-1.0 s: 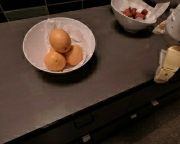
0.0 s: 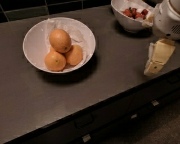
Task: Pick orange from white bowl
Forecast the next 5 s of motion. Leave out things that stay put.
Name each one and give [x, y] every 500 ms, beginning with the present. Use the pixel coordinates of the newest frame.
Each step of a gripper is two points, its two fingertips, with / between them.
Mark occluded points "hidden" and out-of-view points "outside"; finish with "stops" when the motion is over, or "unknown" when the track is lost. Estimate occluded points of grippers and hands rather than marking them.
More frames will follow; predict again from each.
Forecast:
robot gripper: [148, 74]/[143, 25] [137, 69]/[131, 21] [126, 64]/[118, 17] [113, 60]/[105, 13] [101, 59]/[91, 14] [93, 59]/[83, 16] [92, 59]/[81, 17] [84, 56]/[71, 17] [78, 53]/[63, 17] [73, 51]/[60, 21] [70, 52]/[57, 23]

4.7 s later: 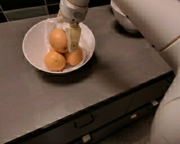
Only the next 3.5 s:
robot gripper: [72, 51]/[58, 22] [69, 52]/[56, 24] [67, 53]/[54, 26] [66, 54]/[53, 28] [66, 55]/[54, 29] [66, 56]/[55, 31] [65, 54]/[56, 32] [64, 53]/[56, 32]

